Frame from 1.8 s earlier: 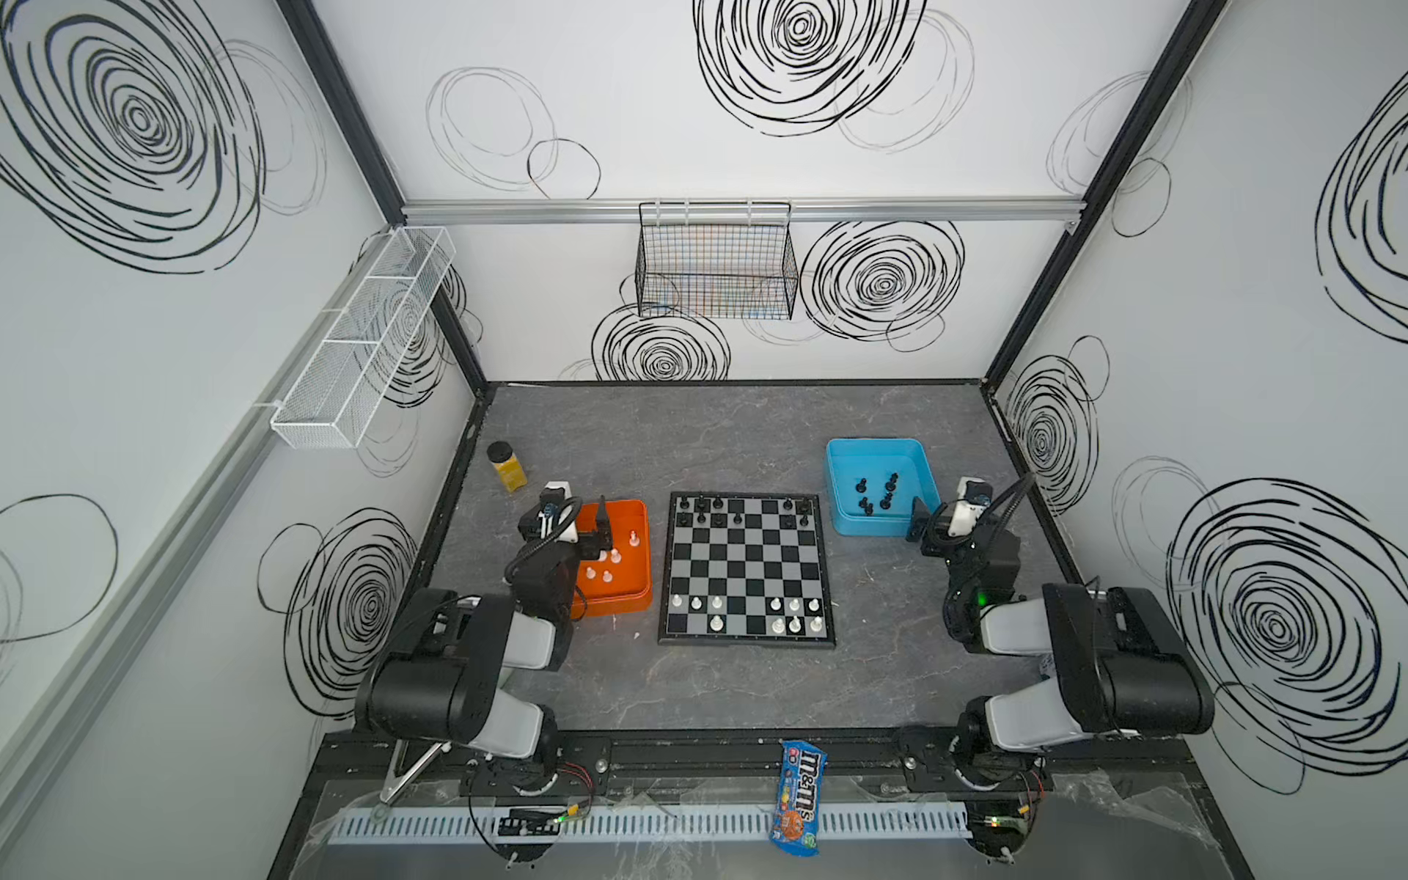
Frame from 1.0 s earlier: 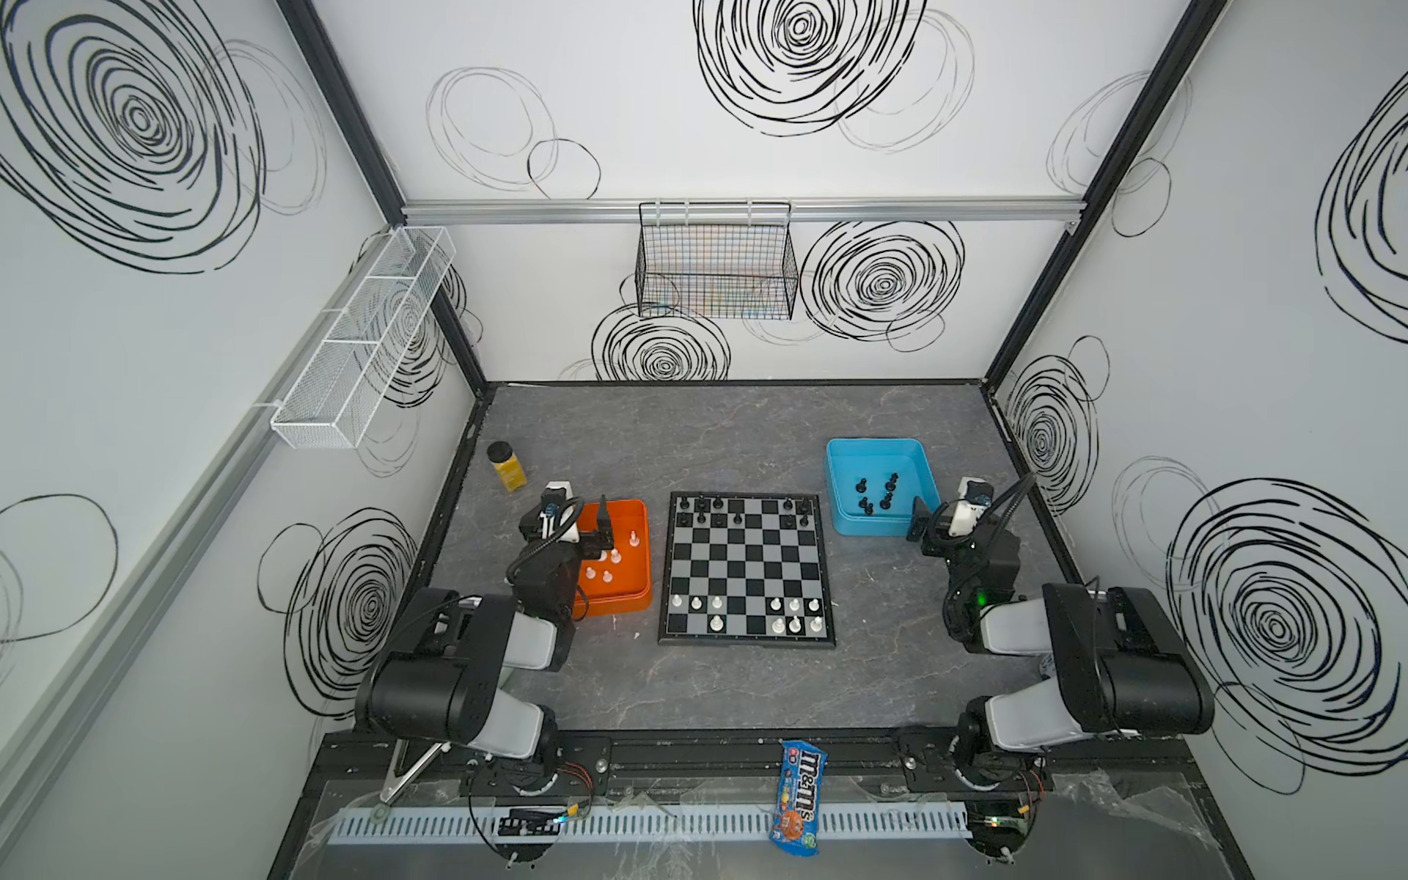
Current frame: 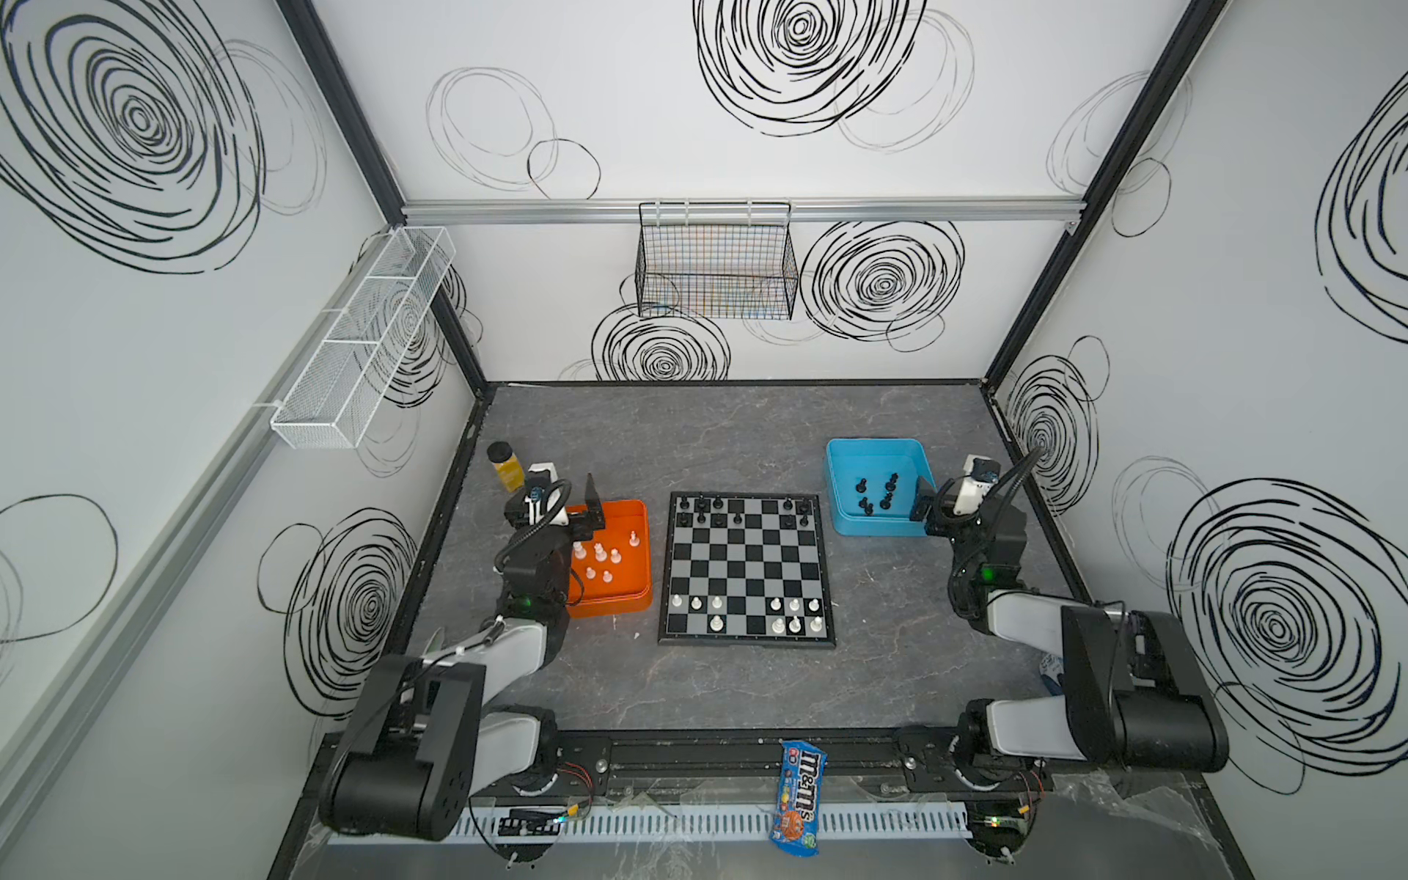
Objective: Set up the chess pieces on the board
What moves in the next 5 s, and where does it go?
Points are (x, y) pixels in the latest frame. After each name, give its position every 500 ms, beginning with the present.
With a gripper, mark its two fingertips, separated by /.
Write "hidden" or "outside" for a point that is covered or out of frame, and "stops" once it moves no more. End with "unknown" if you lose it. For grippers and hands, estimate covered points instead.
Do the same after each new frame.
left gripper: (541, 477)/(590, 473) (589, 460)/(619, 470) (637, 443)/(649, 467) (675, 429)/(673, 464) stops
right gripper: (920, 482)/(953, 484) (903, 465)/(928, 461) (887, 447)/(902, 438) (874, 438)/(883, 426) (878, 463)/(885, 452) (885, 474)/(891, 466) stops

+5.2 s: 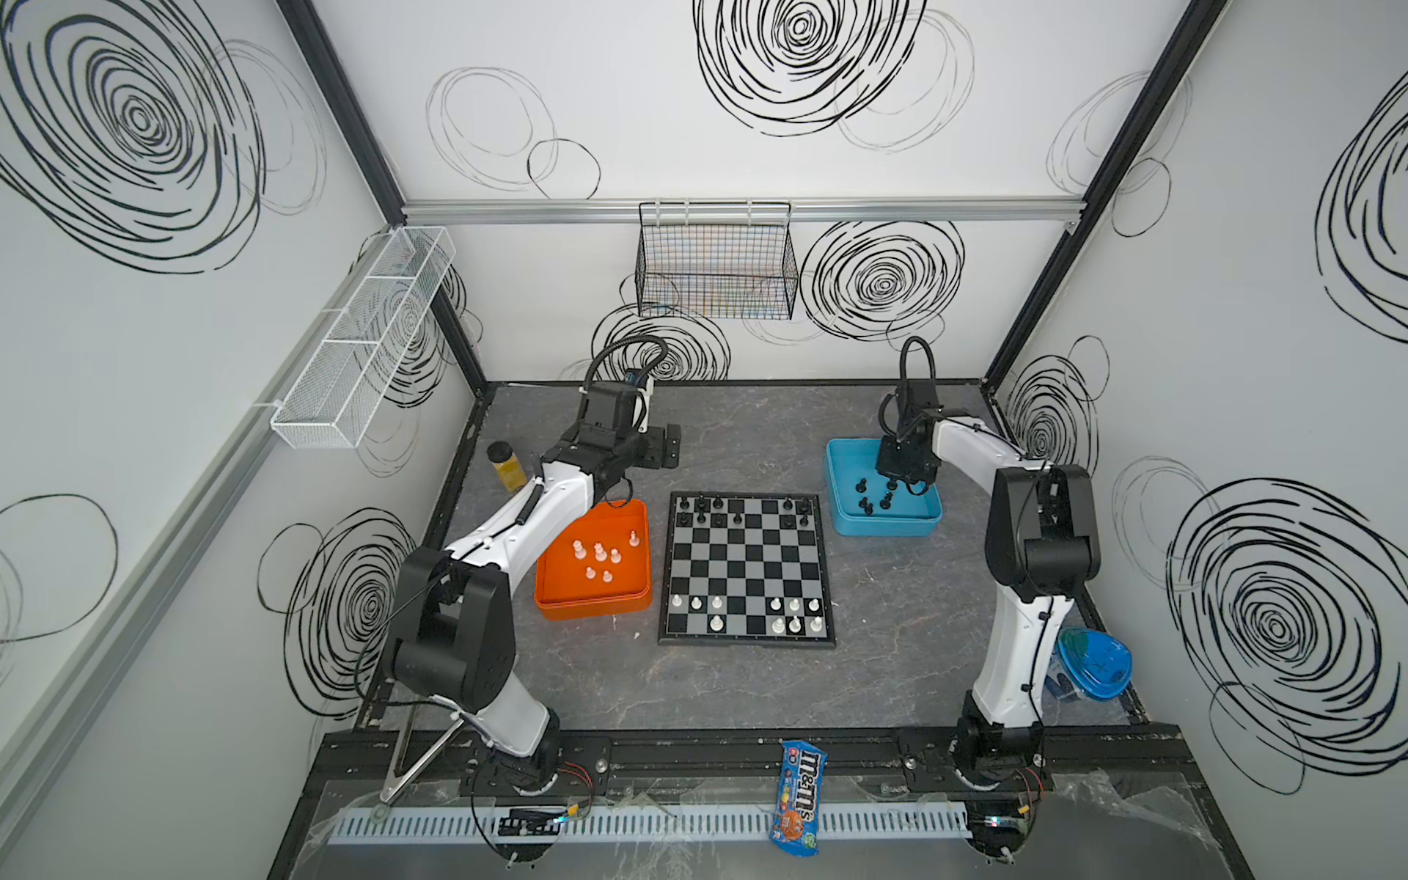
black chess piece: (891, 482) (890, 467) (869, 451) (785, 467) (756, 488) (755, 493) stops
right gripper: (889, 480)/(893, 475) (887, 464)/(892, 460) (867, 449)/(871, 444) (783, 465)/(787, 460) (754, 485)/(759, 481) (752, 491)/(757, 486) stops

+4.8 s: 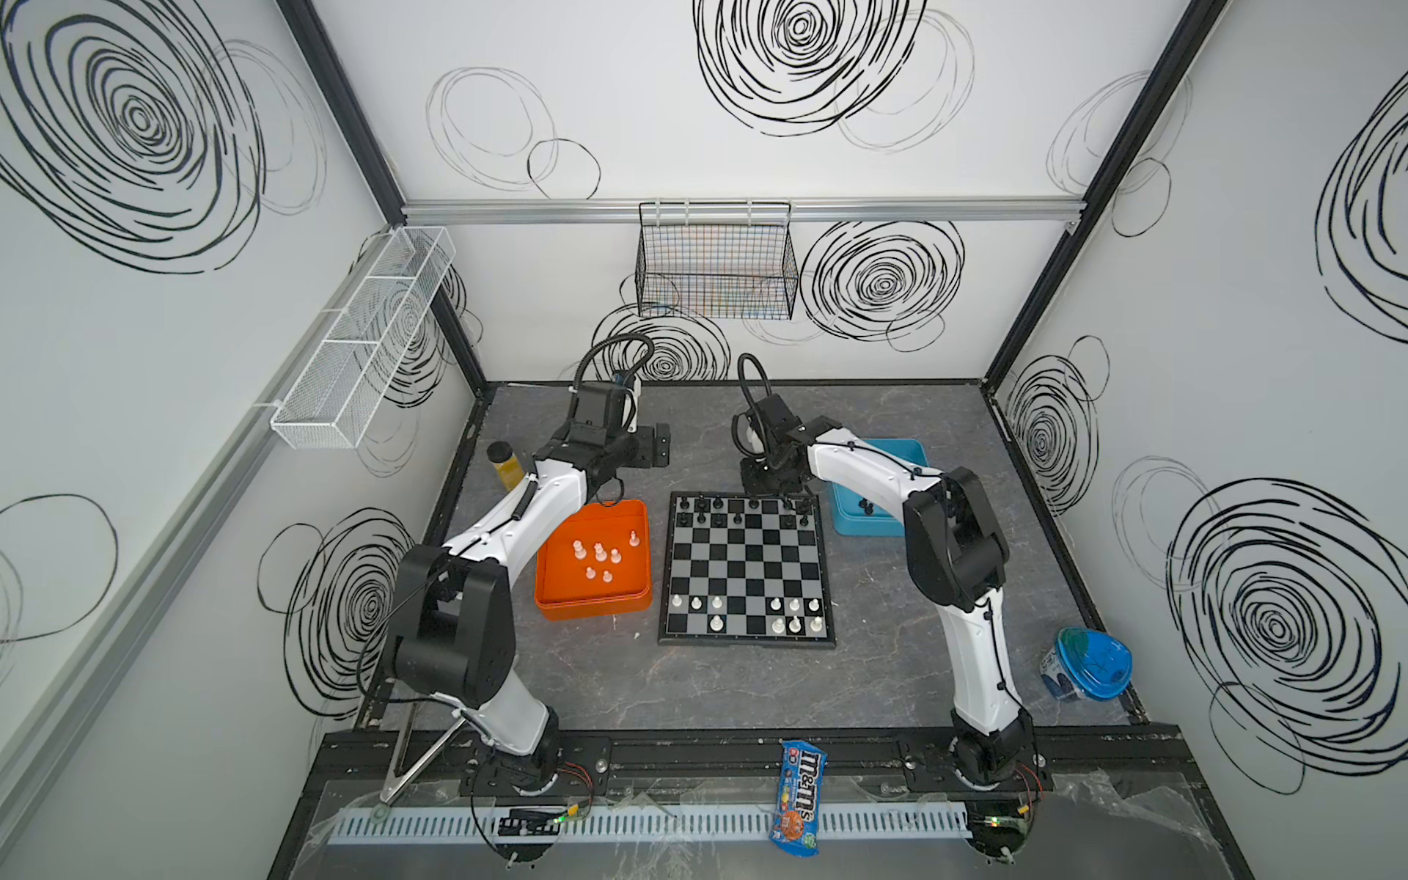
left gripper: (667, 427)/(664, 462) (667, 427)/(664, 462) (667, 427)/(664, 462) (667, 427)/(664, 462) (667, 427)/(664, 462) (663, 425)/(661, 461) (652, 423)/(653, 460) (638, 441)/(641, 478) (632, 486)/(634, 521) (600, 497)/(605, 528) (588, 517)/(595, 539)
right gripper: (750, 497)/(755, 493) (750, 499)/(755, 495) (750, 501)/(755, 497) (750, 502)/(755, 497) (749, 502)/(754, 495) (757, 483)/(761, 467) (783, 453)/(786, 422) (815, 482)/(822, 449) stops

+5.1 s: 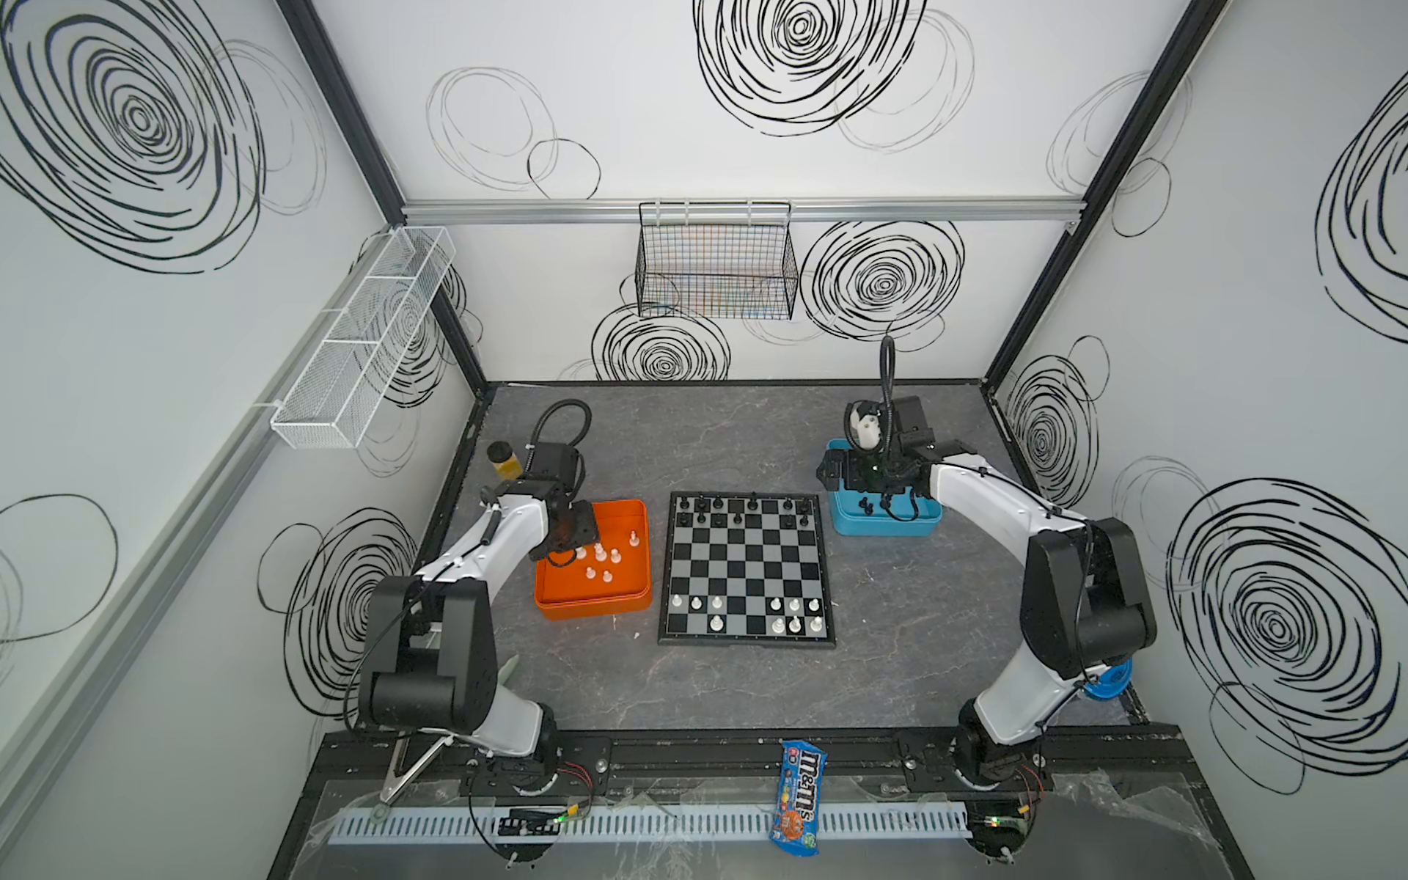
left gripper: (587, 521)/(594, 541) (583, 532)/(590, 545) (580, 540)/(587, 549) (579, 541)/(585, 550) (579, 541)/(585, 550) (579, 543)/(583, 550) (579, 543)/(583, 550) (581, 541)/(585, 548) (585, 530)/(590, 537) (644, 523)/(649, 529) (719, 563)/(724, 570)

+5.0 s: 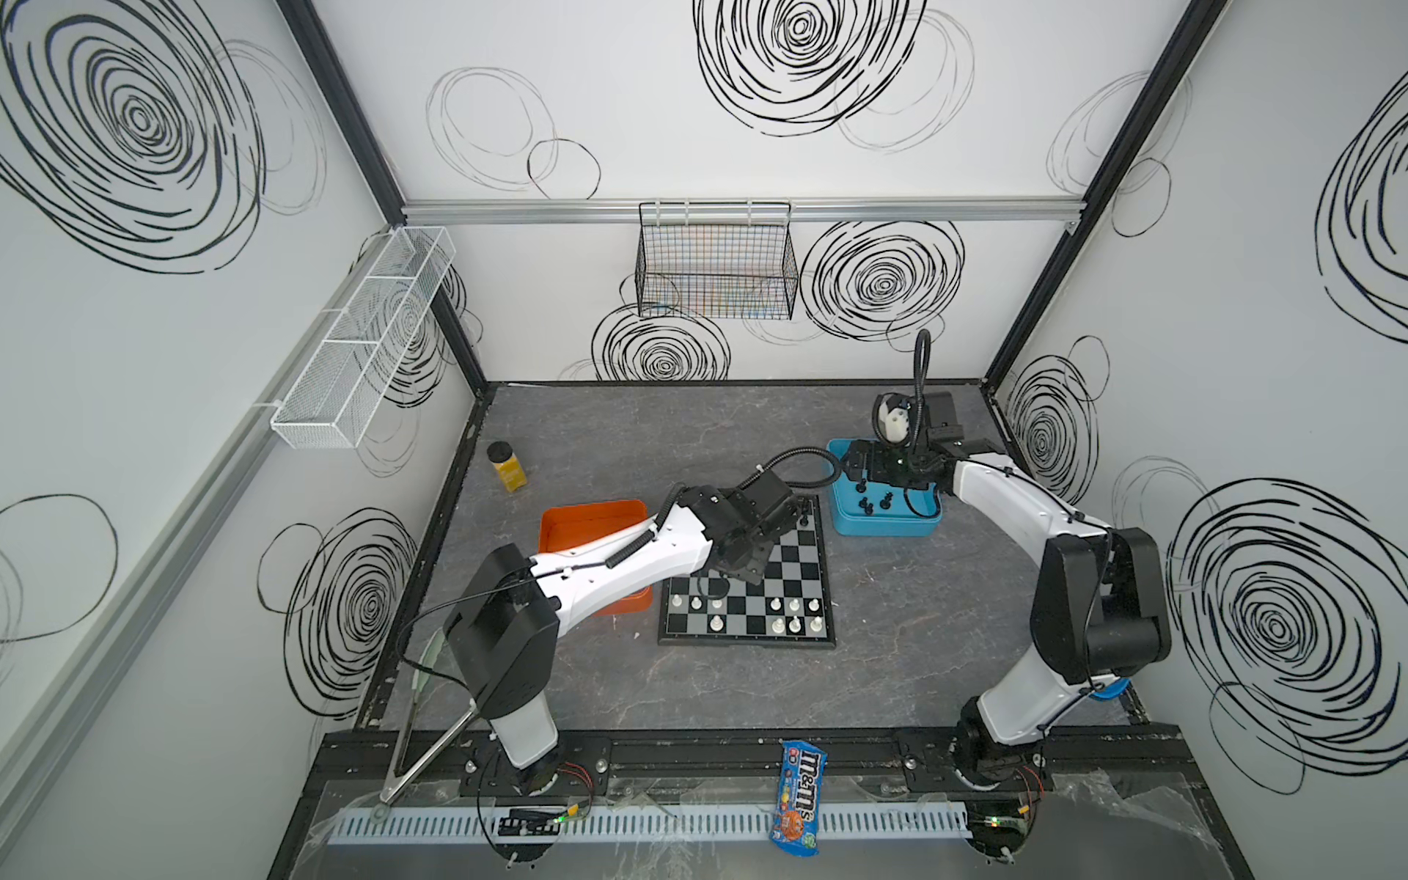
left gripper: (719, 563)/(724, 570) (752, 596)/(757, 603) (755, 616)/(759, 623) (755, 616)/(759, 623) (755, 615)/(760, 624) (758, 609)/(767, 624) (746, 579)/(761, 601) (707, 505)/(716, 536) (678, 450)/(676, 489) stops
right gripper: (843, 477)/(851, 444) (845, 477)/(854, 444) (847, 480)/(856, 444) (847, 480)/(856, 444) (847, 480)/(856, 444) (847, 480)/(856, 444) (855, 474)/(864, 440) (868, 471)/(875, 440) (874, 479)/(881, 455) (880, 491)/(887, 477) (883, 497)/(888, 488)

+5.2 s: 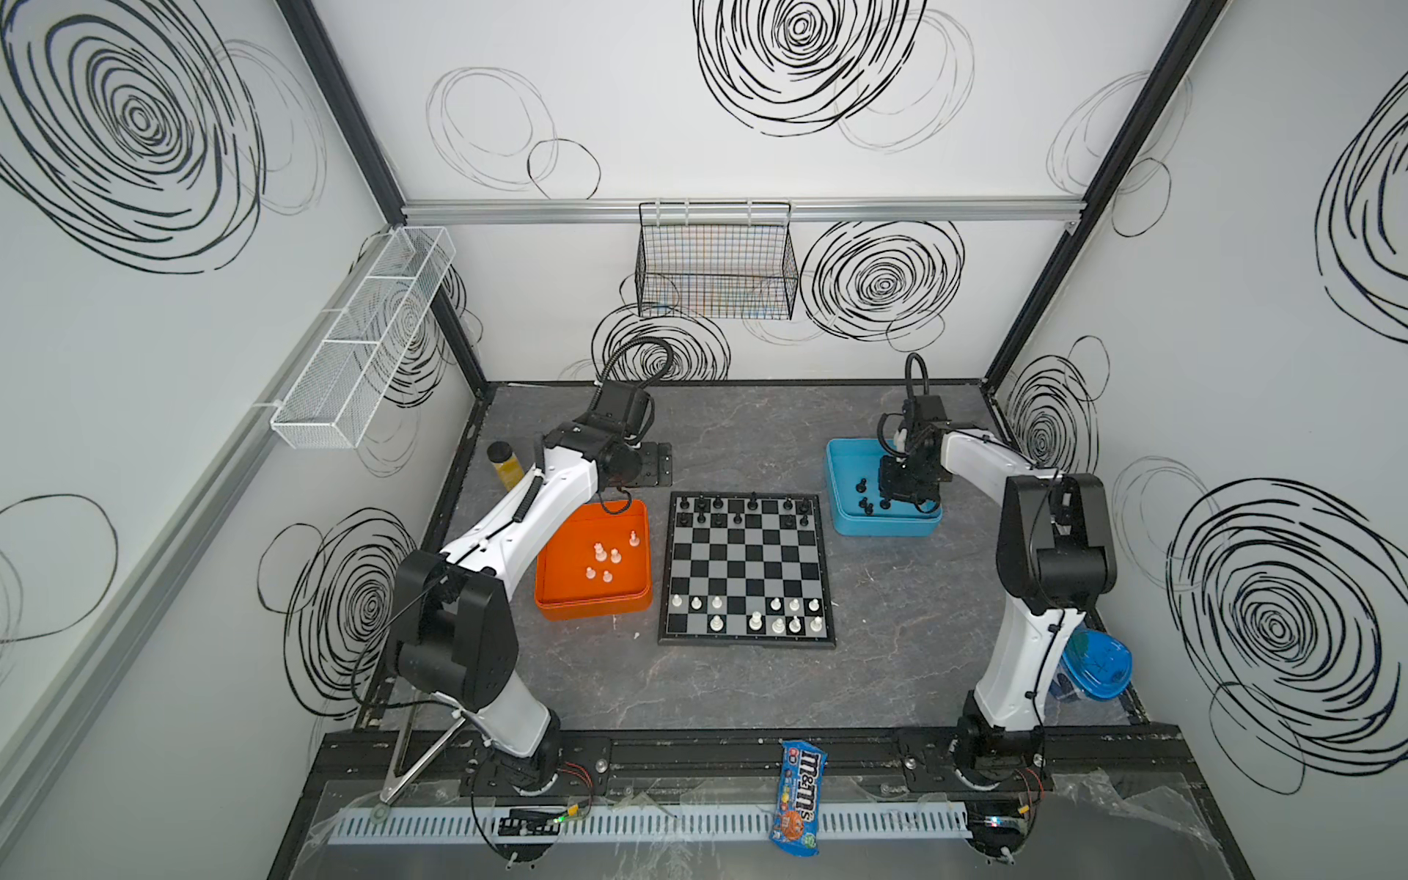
black chess piece: (887, 502) (887, 502) (872, 482) (847, 451) (755, 460) (730, 488) (733, 493) stops
left gripper: (669, 444)/(669, 484) (669, 444)/(669, 484) (665, 444)/(665, 484) (656, 444)/(658, 484) (636, 442)/(640, 482) stops
right gripper: (884, 499)/(889, 493) (884, 499)/(889, 495) (870, 481)/(875, 477) (845, 451)/(849, 447) (752, 460)/(757, 455) (728, 486)/(733, 482) (730, 491)/(735, 486) stops

